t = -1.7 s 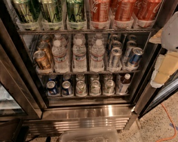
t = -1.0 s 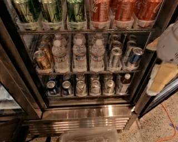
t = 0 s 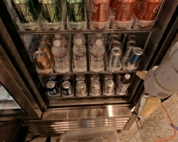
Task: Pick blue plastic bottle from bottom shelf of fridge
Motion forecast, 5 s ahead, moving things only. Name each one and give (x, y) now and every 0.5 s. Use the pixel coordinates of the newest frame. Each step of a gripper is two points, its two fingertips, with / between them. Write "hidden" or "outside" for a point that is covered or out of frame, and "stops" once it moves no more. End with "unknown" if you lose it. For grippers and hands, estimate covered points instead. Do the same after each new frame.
robot gripper: (140, 118)/(137, 73) (140, 118)/(137, 73) (140, 123)/(138, 81) (139, 131)/(139, 92) (139, 134)/(139, 97) (133, 132)/(137, 97) (128, 129)/(136, 97) (124, 127)/(136, 96) (124, 127)/(136, 96) (119, 121)/(136, 94) (115, 116)/(136, 92)

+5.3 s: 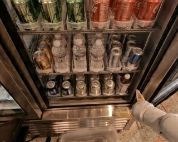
robot gripper: (113, 113)/(137, 90) (112, 109)/(138, 89) (112, 106)/(139, 88) (112, 104)/(141, 88) (113, 102)/(141, 88) (114, 99)/(140, 87) (117, 94)/(136, 86) (116, 93)/(136, 86) (116, 92)/(137, 85) (116, 91)/(134, 85) (116, 90)/(132, 85)

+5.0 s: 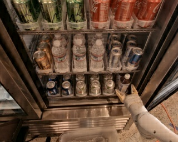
robot gripper: (116, 90)/(132, 85) (115, 88)/(131, 84) (115, 87)/(131, 83) (115, 86)/(131, 83) (115, 85)/(131, 82) (115, 85)/(131, 83) (116, 85)/(130, 83) stops

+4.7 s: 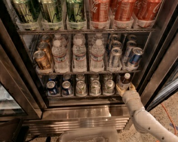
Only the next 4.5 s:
blue-labeled plastic tea bottle: (124, 83) (125, 83) (125, 83) (126, 84) (127, 89) (121, 89) (113, 91) (104, 92) (103, 89) (106, 85)
blue-labeled plastic tea bottle: (121, 78) (121, 78) (121, 79) (122, 80) (123, 83) (124, 84) stops
robot gripper: (117, 85)/(131, 83) (117, 84)/(132, 82) (117, 84)/(132, 82) (118, 86)/(133, 84) (116, 92)/(133, 89) (112, 95)/(129, 89) (106, 98)/(120, 88) (99, 101)/(110, 87) (97, 99)/(108, 83) (99, 94)/(111, 81)

